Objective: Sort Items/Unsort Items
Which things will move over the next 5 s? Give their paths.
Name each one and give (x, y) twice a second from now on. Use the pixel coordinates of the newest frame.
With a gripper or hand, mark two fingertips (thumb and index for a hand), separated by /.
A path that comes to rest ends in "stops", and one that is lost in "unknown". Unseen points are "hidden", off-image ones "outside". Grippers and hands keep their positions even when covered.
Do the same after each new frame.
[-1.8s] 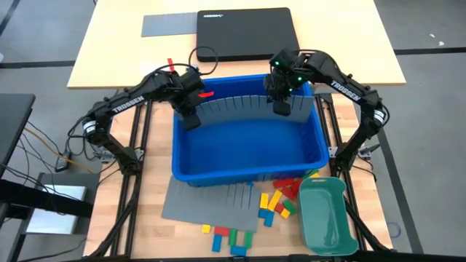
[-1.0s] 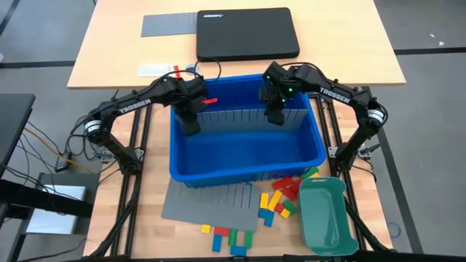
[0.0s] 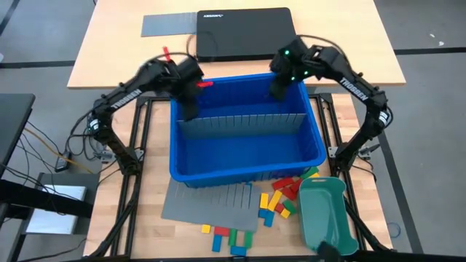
blue plastic bin: (247, 132) (247, 131) (247, 131) (247, 130) (247, 130) (248, 120) (249, 109) (248, 98) (248, 92) (257, 97) (260, 100)
gray slotted divider: (242, 126) (242, 126) (242, 126) (242, 126) (243, 126) (244, 116) (246, 104) (243, 94) (242, 89) (253, 94) (255, 97)
hand on the right: outside outside outside outside outside outside (322, 250)/(336, 237) (308, 227)/(323, 215) (289, 195)/(305, 184) (291, 192)/(308, 179) (305, 219)/(319, 203)
robot's left gripper: (192, 98)/(194, 103) (173, 85)/(173, 85) (170, 103)/(171, 103) (167, 113)/(174, 115) (173, 111)/(182, 113) (178, 110)/(184, 111) (178, 108)/(184, 108) (179, 104)/(185, 105) (181, 107)/(187, 107) (186, 97)/(193, 99) (180, 74)/(187, 76)
robot's right gripper: (270, 86)/(274, 80) (304, 77)/(305, 76) (308, 78)/(309, 77) (302, 82)/(310, 80) (297, 94)/(307, 92) (294, 92)/(301, 92) (290, 66)/(297, 67) (280, 45)/(286, 46) (268, 24)/(274, 24) (265, 2)/(271, 2) (267, 14)/(268, 13)

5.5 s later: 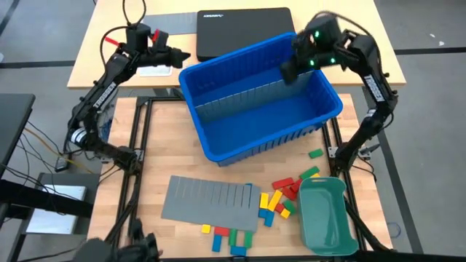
blue plastic bin: (259, 100) (259, 100) (259, 100) (260, 100) (260, 97) (259, 88) (258, 86) (258, 86) (257, 85) (254, 82) (250, 80)
gray slotted divider: (255, 97) (255, 97) (255, 97) (255, 97) (254, 94) (254, 86) (253, 84) (253, 84) (252, 83) (249, 80) (246, 78)
black laptop: (247, 34) (247, 34) (247, 34) (247, 34) (247, 34) (246, 33) (245, 32) (245, 32) (242, 30) (236, 26) (231, 22)
small gray slotted divider: (173, 24) (173, 24) (173, 24) (173, 24) (173, 24) (173, 24) (173, 24) (173, 24) (170, 23) (165, 21) (160, 20)
hand on the left: outside (154, 248)/(136, 221) (160, 247)/(148, 227) (157, 246)/(149, 231) (158, 247)/(151, 233) outside (149, 247)/(143, 231) (158, 233)/(148, 217) (163, 228)/(150, 210) (161, 234)/(148, 215) (159, 239)/(146, 221)
robot's left gripper: (190, 55)/(191, 55) (193, 51)/(193, 51) (192, 60)/(192, 60) (183, 63)/(183, 63) (187, 80)/(187, 80) (183, 84)/(183, 84) (181, 70)/(181, 70) (190, 51)/(190, 51) (195, 64)/(195, 64) (192, 70)/(192, 70) (195, 53)/(195, 53)
robot's right gripper: (278, 69)/(278, 69) (269, 112)/(269, 112) (272, 146)/(272, 146) (279, 152)/(279, 152) (281, 145)/(281, 145) (282, 125)/(282, 125) (285, 122)/(285, 122) (284, 123)/(284, 123) (287, 119)/(287, 119) (291, 106)/(291, 106) (292, 100)/(292, 99)

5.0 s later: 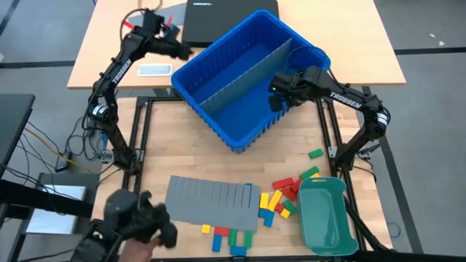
blue plastic bin: (250, 80) (250, 80) (254, 84) (253, 85) (243, 86) (232, 87) (232, 87) (239, 88) (250, 89) stops
gray slotted divider: (246, 78) (246, 78) (250, 82) (249, 81) (242, 81) (231, 84) (231, 84) (236, 84) (245, 84) stops
hand on the left: (159, 239)/(146, 221) (153, 221)/(139, 206) (160, 241)/(148, 222) (162, 255)/(150, 237) outside outside outside outside outside outside outside
robot's left gripper: (195, 53)/(195, 53) (183, 55)/(183, 55) (193, 71)/(193, 71) (197, 82)/(197, 82) (194, 87)/(194, 87) (200, 85)/(200, 85) (179, 74)/(179, 74) (187, 98)/(187, 98) (198, 92)/(198, 92) (185, 79)/(185, 79) (168, 91)/(168, 91)
robot's right gripper: (292, 100)/(292, 99) (301, 95)/(301, 95) (305, 103)/(305, 103) (306, 97)/(306, 97) (300, 83)/(300, 83) (286, 72)/(287, 72) (294, 69)/(294, 69) (286, 65)/(286, 65) (284, 53)/(284, 53) (274, 48)/(274, 48) (254, 129)/(254, 129)

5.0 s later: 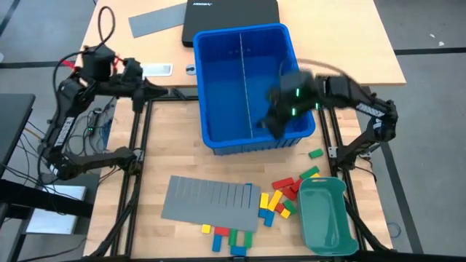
gray slotted divider: (212, 203) (212, 203) (212, 203) (212, 203) (210, 203) (202, 204) (199, 204) (196, 204) stops
long red block: (283, 183) (283, 183) (283, 183) (283, 183) (282, 183) (275, 187) (272, 188) stops
robot's left gripper: (168, 91)/(168, 91) (159, 97)/(159, 97) (159, 101)/(159, 101) (159, 101)/(159, 101) (159, 101)/(159, 101) (159, 101)/(159, 101) (159, 101)/(159, 101) (159, 102)/(159, 102) (159, 103)/(159, 103) (156, 118)/(156, 118) (152, 128)/(152, 128)
robot's right gripper: (254, 129)/(254, 129) (261, 195)/(261, 194) (257, 195)/(260, 193) (257, 187)/(262, 184) (251, 193)/(255, 191) (248, 196)/(248, 196) (243, 191)/(249, 189) (240, 192)/(246, 190) (235, 194)/(240, 193) (237, 191)/(242, 186) (240, 191)/(241, 190)

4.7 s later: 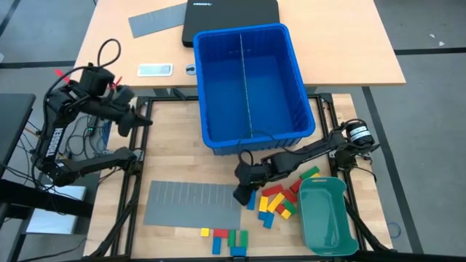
gray slotted divider: (194, 205) (194, 205) (194, 205) (194, 205) (194, 205) (195, 205) (200, 207) (205, 210) (207, 212) (204, 213) (202, 214)
yellow cube: (205, 232) (205, 232) (205, 232) (205, 232) (205, 232) (205, 233) (205, 235) (206, 237) (206, 239) stops
green block: (232, 238) (232, 238) (232, 238) (232, 238) (232, 238) (232, 238) (235, 238) (238, 239) (241, 239) (245, 239) (249, 240)
green block: (244, 239) (244, 239) (244, 239) (244, 239) (244, 239) (245, 239) (248, 238) (252, 237) (255, 237) stops
robot's left gripper: (153, 123)/(153, 123) (152, 139)/(152, 139) (158, 148)/(158, 148) (178, 140)/(178, 140) (188, 161)/(188, 161) (193, 184)/(193, 184) (205, 200)/(205, 200) (215, 203)/(215, 203) stops
robot's right gripper: (237, 193)/(241, 188) (242, 190)/(242, 190) (240, 188)/(241, 187) (237, 186)/(239, 184) (238, 186)/(239, 184) (241, 188)/(242, 186) (240, 186)/(244, 183) (245, 190)/(250, 187) (246, 190)/(251, 187) (241, 191)/(245, 187) (238, 190)/(241, 187)

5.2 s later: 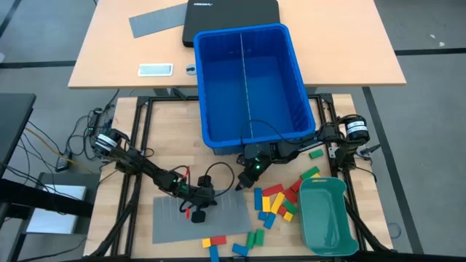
gray slotted divider: (201, 215) (201, 215) (208, 202) (208, 200) (207, 200) (207, 200) (207, 200) (207, 200) (209, 201) (213, 204) (216, 207)
robot's left gripper: (216, 201)/(216, 201) (216, 199)/(216, 199) (220, 187)/(220, 187) (222, 187)/(222, 187) (212, 180)/(212, 180) (178, 193)/(178, 193) (152, 201)/(152, 201) (159, 205)/(159, 205) (165, 202)/(165, 202) (180, 189)/(180, 189) (188, 184)/(188, 184)
robot's right gripper: (236, 193)/(238, 190) (240, 192)/(242, 190) (237, 189)/(238, 189) (248, 174)/(249, 172) (249, 172)/(249, 172) (252, 171)/(252, 171) (252, 170)/(252, 170) (252, 169)/(252, 169) (249, 174)/(249, 174) (244, 176)/(244, 176) (242, 177)/(243, 176)

